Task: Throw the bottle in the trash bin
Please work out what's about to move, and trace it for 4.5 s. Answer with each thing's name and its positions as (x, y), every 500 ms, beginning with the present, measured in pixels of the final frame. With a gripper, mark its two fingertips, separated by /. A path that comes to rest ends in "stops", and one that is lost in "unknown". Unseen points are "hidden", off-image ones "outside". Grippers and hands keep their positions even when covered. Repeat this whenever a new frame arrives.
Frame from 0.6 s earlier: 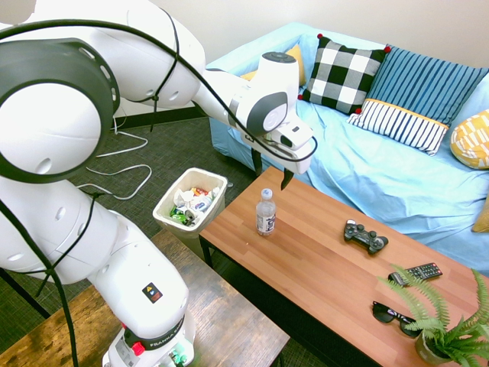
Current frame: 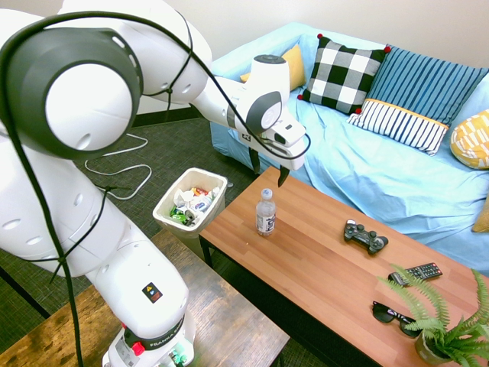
clear plastic bottle: (266, 213) (266, 213) (266, 213) (266, 213) (266, 211) (253, 201) (226, 187) (199, 173) (195, 166) (190, 181)
gripper: (281, 186)/(261, 173) (276, 198)/(258, 186) (277, 204)/(260, 192) (276, 206)/(259, 194) (273, 204)/(263, 197) (257, 173)/(251, 169) (198, 142)/(193, 140) (185, 158)/(180, 157) (190, 155)/(185, 155) (195, 155)/(185, 153)

